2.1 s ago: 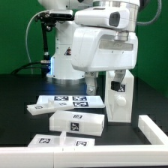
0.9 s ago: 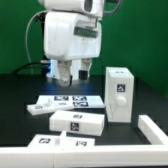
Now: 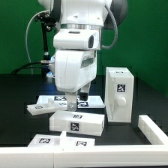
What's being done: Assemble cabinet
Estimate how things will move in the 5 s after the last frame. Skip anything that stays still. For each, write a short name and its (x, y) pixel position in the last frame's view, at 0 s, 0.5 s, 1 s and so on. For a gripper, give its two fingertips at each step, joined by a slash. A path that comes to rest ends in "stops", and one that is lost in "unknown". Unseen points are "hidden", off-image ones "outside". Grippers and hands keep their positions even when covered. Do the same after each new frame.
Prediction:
white rectangular cabinet top block: (77, 123) (77, 123) (77, 123) (61, 121) (44, 120) (25, 121) stops
gripper: (73, 110)/(82, 101) (73, 117)/(82, 107) (70, 128)/(79, 117) (72, 127)/(78, 119) (36, 124)/(42, 115) (17, 126)/(25, 117) (18, 125)/(34, 113) (29, 123)/(51, 113) (39, 117)/(70, 112) (35, 118)/(70, 113) (48, 122)/(90, 121)

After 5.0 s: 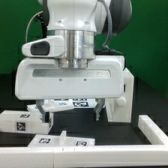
white door panel with handle: (62, 143) (62, 143) (62, 143) (58, 141) (48, 139) (40, 139) stops
gripper: (48, 122)/(90, 121) (40, 134)/(82, 132) (44, 142)/(79, 140) (57, 141)/(64, 141) (45, 135)/(48, 135) (39, 136)/(42, 136) (25, 126)/(58, 123) (46, 102)/(85, 100) (54, 94)/(92, 92) (59, 86)/(97, 84) (89, 82)/(126, 80)

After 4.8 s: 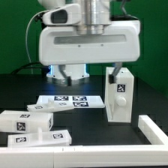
gripper: (72, 85)/(109, 83) (88, 84)/(125, 82) (85, 86)/(122, 83) (85, 86)/(122, 83) (81, 88)/(117, 82) (70, 93)/(104, 83) (79, 89)/(111, 83) (86, 85)/(108, 89) (90, 84)/(107, 92) (95, 89)/(104, 99) (97, 92)/(104, 105)

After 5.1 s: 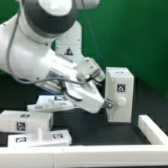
white cabinet body with threaded knob: (119, 94) (119, 94) (119, 94) (121, 94) (119, 92) (116, 87) (111, 85) (110, 86) (109, 88) (112, 92) (121, 99)
gripper: (102, 92)/(110, 105) (108, 90)/(118, 104) (113, 86)/(124, 99) (117, 87)/(129, 100) (122, 92)/(124, 95) (122, 93)/(122, 94) (117, 85)/(118, 86) (121, 78)/(121, 78) (132, 78)/(132, 78) (131, 88)/(132, 89) (142, 95)/(143, 96)

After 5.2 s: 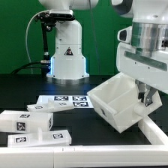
white cabinet body with threaded knob: (124, 102) (128, 107) (118, 111) (107, 116) (105, 118) (107, 118) (108, 118) stops
gripper: (144, 100)/(145, 101) (149, 104)/(150, 105) (121, 110)/(121, 111) (120, 114)/(120, 114) (128, 122)/(129, 123) (121, 112)/(138, 121) (120, 106)/(142, 115) (113, 103)/(134, 111) (107, 93)/(125, 101) (94, 93)/(109, 101) (94, 101)/(108, 110)

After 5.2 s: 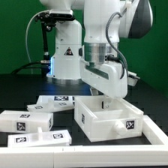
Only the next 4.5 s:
white cabinet body with threaded knob: (108, 118) (106, 117) (103, 118) (101, 117) (105, 112) (110, 108) (103, 105) (101, 109) (93, 112) (120, 120)
gripper: (96, 102)/(106, 108) (99, 105)/(100, 106) (92, 106)/(93, 107) (94, 105)/(95, 106) (86, 102)/(89, 102) (83, 102)/(86, 103) (74, 103)/(78, 103) (78, 109)/(81, 108) (79, 114)/(81, 113) (109, 126)/(109, 124)

